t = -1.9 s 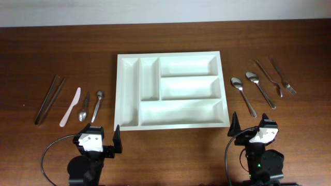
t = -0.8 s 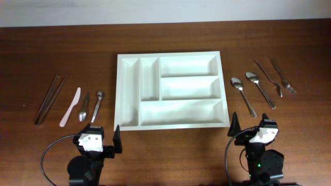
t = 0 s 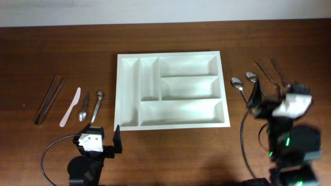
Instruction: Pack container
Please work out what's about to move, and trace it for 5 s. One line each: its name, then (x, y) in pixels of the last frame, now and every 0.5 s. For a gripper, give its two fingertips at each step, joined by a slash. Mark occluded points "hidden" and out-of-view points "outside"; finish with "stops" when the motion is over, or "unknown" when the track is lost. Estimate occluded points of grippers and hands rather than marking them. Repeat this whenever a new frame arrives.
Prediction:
large metal spoon: (243, 96) (243, 96) (243, 96) (243, 96) (243, 96) (243, 95) (239, 79) (215, 66) (199, 81) (189, 91) (189, 92)
robot's right gripper: (256, 78)/(292, 81) (235, 55)/(264, 45) (239, 76)/(263, 67) (243, 78)/(254, 75) (236, 90)/(243, 88) (238, 91)/(240, 90) (247, 65)/(247, 65) (205, 66)/(205, 66) (186, 81)/(186, 81) (187, 99)/(186, 79) (224, 71)/(240, 61)

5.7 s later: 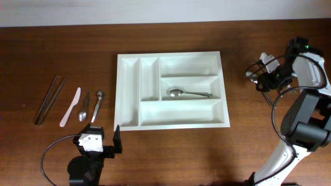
large metal spoon: (260, 88) (260, 88) (260, 88) (246, 75) (233, 62) (207, 75) (184, 92) stops
robot's right gripper: (257, 89)/(267, 86) (258, 90)/(266, 88) (258, 89)/(264, 87) (259, 88)/(260, 88) (241, 60)/(241, 60) (195, 76)/(195, 76) (185, 89)/(185, 89) (219, 59)/(231, 51) (272, 57)/(288, 53) (263, 70)/(275, 66) (259, 76)/(270, 73)

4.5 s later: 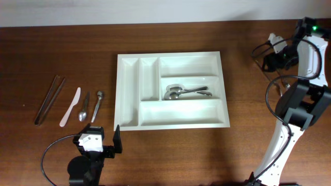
metal fork: (270, 79) (270, 78) (270, 78) (269, 78) (259, 65) (231, 49) (196, 58) (189, 65) (188, 71) stops
robot's right gripper: (263, 70)/(275, 66) (259, 76)/(270, 73) (262, 75)/(267, 74) (264, 75)/(264, 75) (263, 67)/(263, 67) (208, 43)/(208, 43) (182, 57)/(182, 57) (182, 68)/(186, 58) (248, 32)/(271, 32) (294, 42)/(319, 49) (281, 69)/(300, 68)

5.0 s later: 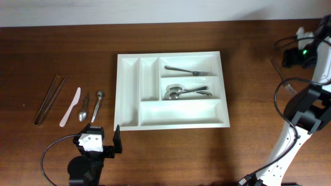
metal fork: (283, 76) (282, 77) (279, 65) (200, 38) (186, 62) (186, 66) (186, 67) stops
robot's left gripper: (91, 125)/(118, 126) (91, 125)/(118, 126) (91, 125)/(118, 126) (91, 125)/(118, 126) (91, 125)/(118, 126) (91, 125)/(118, 126) (91, 125)/(118, 126) (91, 125)/(118, 126) (71, 119)/(104, 118) (78, 91)/(106, 95) (81, 92)/(105, 96)
robot's right gripper: (282, 66)/(302, 65) (280, 81)/(282, 81) (276, 72)/(276, 72) (200, 40)/(200, 40) (189, 66)/(189, 66) (189, 70)/(194, 62) (246, 47)/(269, 46) (261, 48)/(284, 50) stops

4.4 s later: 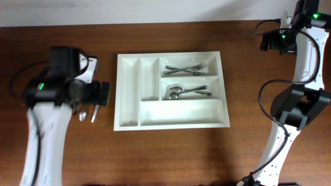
small metal teaspoon: (98, 105) (98, 105) (98, 105) (97, 102) (99, 84) (140, 62) (150, 66) (152, 75) (153, 79) stops
robot's left gripper: (76, 90)/(106, 93) (82, 92)/(107, 97) (87, 95)/(105, 98) (102, 100)/(102, 100) (100, 82)/(100, 82) (145, 50)/(145, 50) (154, 71)/(155, 71) (124, 74)/(141, 75) (89, 63)/(112, 65) (75, 102)/(101, 101) (78, 104)/(101, 103)

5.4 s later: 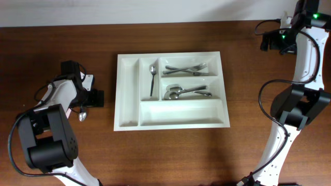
small metal teaspoon: (84, 108) (86, 108) (90, 105) (104, 85) (141, 77) (151, 86) stops
robot's left gripper: (81, 104)/(103, 103) (89, 102)/(96, 102) (92, 102)/(92, 102) (108, 70)/(108, 70) (146, 67)/(146, 67) (141, 75)/(157, 73) (76, 78)/(101, 75) (48, 85)/(72, 84) (64, 102)/(78, 103) (61, 103)/(78, 106) (66, 110)/(83, 114)

